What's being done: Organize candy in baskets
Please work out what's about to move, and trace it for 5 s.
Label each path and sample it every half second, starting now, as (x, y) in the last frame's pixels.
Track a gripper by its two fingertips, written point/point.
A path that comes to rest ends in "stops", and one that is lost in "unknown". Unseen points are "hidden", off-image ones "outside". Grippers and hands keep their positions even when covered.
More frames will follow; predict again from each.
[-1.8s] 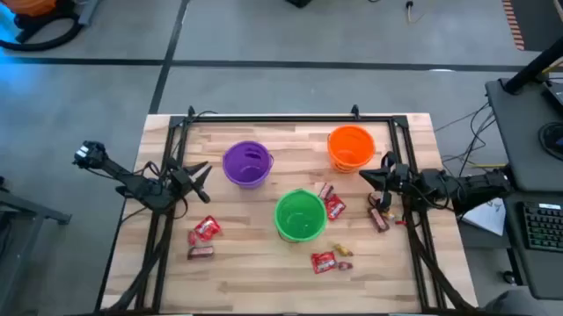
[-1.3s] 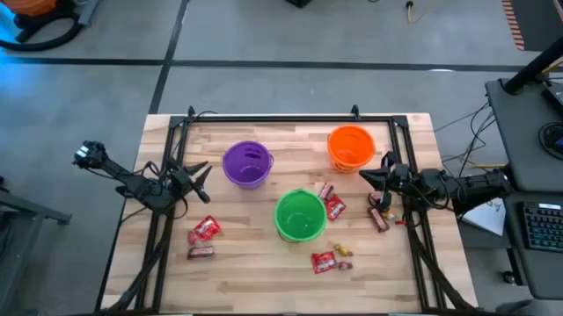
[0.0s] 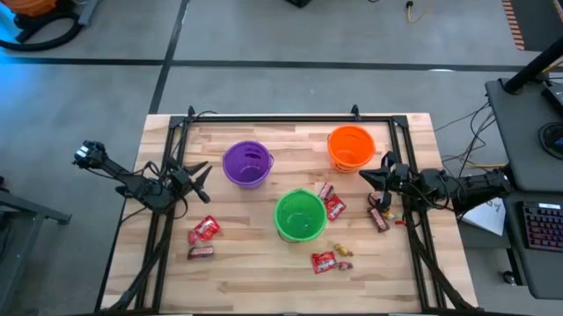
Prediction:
brown chocolate bar: (378, 219) (378, 219) (378, 219) (378, 219) (378, 219) (378, 219) (378, 219) (377, 219) (374, 220) (363, 210) (353, 180)
robot's left gripper: (208, 163)/(211, 166) (209, 163)/(212, 167) (211, 171)/(211, 175) (201, 166)/(200, 170) (214, 177)/(214, 181) (215, 177)/(215, 182) (213, 176)/(213, 180) stops
robot's right gripper: (357, 174)/(357, 174) (357, 174)/(357, 174) (357, 176)/(357, 176) (365, 192)/(366, 192) (378, 214)/(378, 214) (379, 215)/(383, 213) (373, 219)/(380, 213) (371, 222)/(378, 216) (369, 220)/(371, 219) (360, 214)/(362, 212) (339, 173)/(340, 171)

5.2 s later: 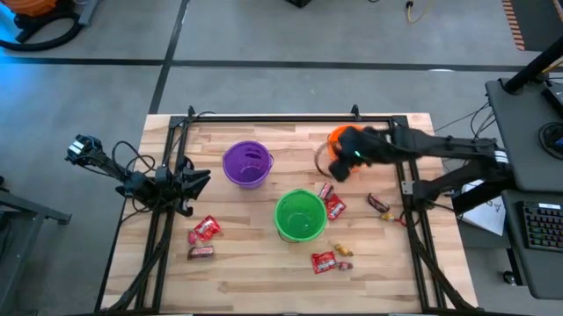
robot's left gripper: (211, 174)/(211, 178) (211, 174)/(211, 178) (211, 174)/(211, 178) (212, 175)/(212, 179) (220, 181)/(220, 185) (233, 202)/(234, 206) (220, 233)/(221, 237) (212, 237)/(214, 241) (216, 230)/(218, 233) (214, 227)/(218, 233) (205, 219)/(214, 229)
robot's right gripper: (337, 152)/(339, 151) (347, 137)/(348, 136) (347, 138)/(350, 135) (348, 137)/(352, 134) (351, 153)/(353, 151) (354, 188)/(355, 186) (359, 205)/(359, 203) (357, 212)/(357, 211) (360, 221)/(362, 214) (361, 228)/(366, 216) (361, 228)/(366, 215)

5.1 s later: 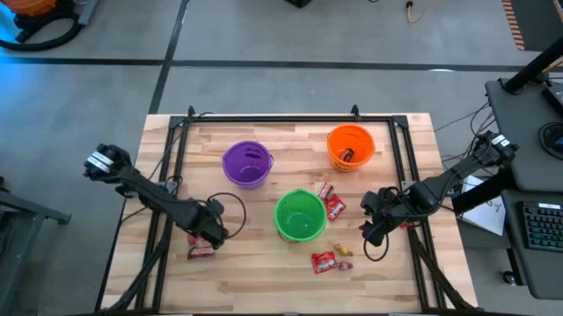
red Skittles packet: (205, 231) hidden hidden hidden (245, 199) (247, 177) (249, 164) (249, 165) stops
robot's left gripper: (204, 219)/(213, 229) (207, 222)/(212, 227) (215, 227)/(216, 228) (241, 211)/(241, 213) (252, 193)/(252, 195) (252, 157)/(253, 159) (249, 159)/(250, 160) (249, 159)/(251, 160) (250, 160)/(252, 162) stops

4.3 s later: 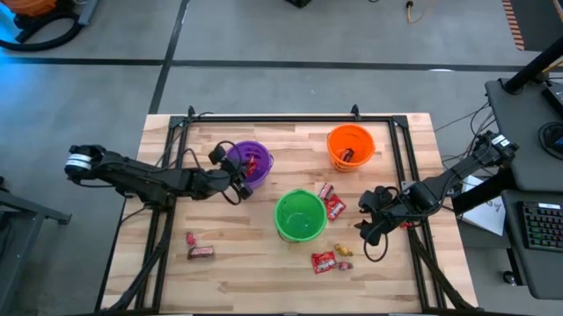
robot's left gripper: (251, 161)/(252, 163) (250, 160)/(253, 165) (249, 160)/(253, 165) (253, 171)/(256, 177) (252, 185)/(254, 192) (250, 184)/(253, 191) (246, 181)/(249, 189) stops
robot's right gripper: (356, 226)/(360, 213) (355, 226)/(360, 213) (355, 226)/(360, 214) (362, 216)/(371, 207) (372, 207)/(384, 200) (372, 210)/(382, 203) (373, 212)/(383, 204) (372, 211)/(380, 203) (374, 208)/(378, 205) (377, 206)/(377, 206) (372, 202)/(372, 202)

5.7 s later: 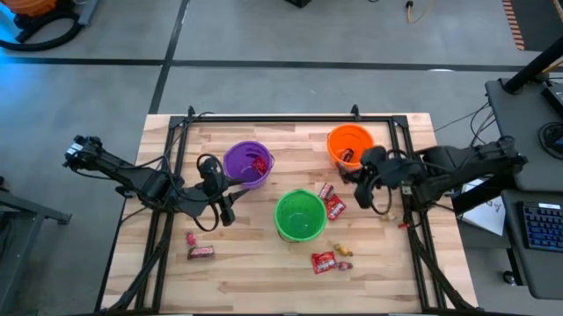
dark brown candy bar: (344, 173) hidden hidden hidden hidden (345, 146) hidden hidden hidden (348, 157) (348, 157)
robot's left gripper: (246, 182)/(249, 189) (246, 182)/(249, 189) (245, 182)/(248, 189) (246, 182)/(248, 189) (245, 182)/(248, 190) (245, 183)/(248, 190) (245, 183)/(248, 190) (245, 183)/(248, 190) (246, 188)/(249, 195) (236, 212)/(238, 217) (204, 240)/(210, 243)
robot's right gripper: (345, 175)/(345, 175) (344, 148)/(344, 148) (348, 151)/(348, 151) (354, 142)/(354, 142) (350, 146)/(350, 146) (350, 145)/(350, 145) (353, 145)/(353, 145) (352, 148)/(353, 145) (353, 144)/(358, 136) (360, 138)/(366, 130) (360, 148)/(366, 140)

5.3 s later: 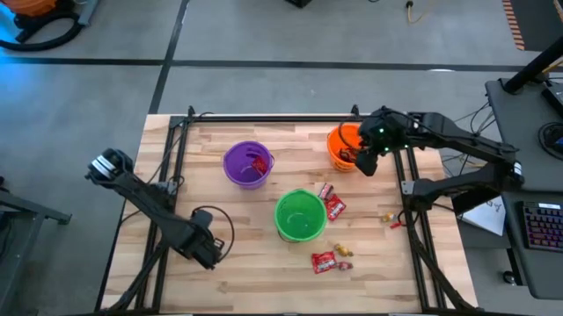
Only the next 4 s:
small pink candy: hidden hidden hidden hidden hidden hidden (269, 251) (280, 226) (289, 209)
robot's left gripper: (195, 236)/(201, 239) (187, 234)/(199, 239) (183, 233)/(195, 237) (186, 235)/(196, 238) (189, 234)/(194, 235) (226, 229)/(230, 233) (263, 262)/(261, 269) (293, 219)/(293, 226) (287, 204)/(287, 211)
robot's right gripper: (354, 155)/(359, 146) (349, 163)/(353, 154) (349, 163)/(353, 154) (349, 163)/(353, 154) (349, 163)/(353, 154) (349, 165)/(353, 155) (343, 184)/(345, 173) (337, 195)/(338, 182) (335, 197)/(336, 185)

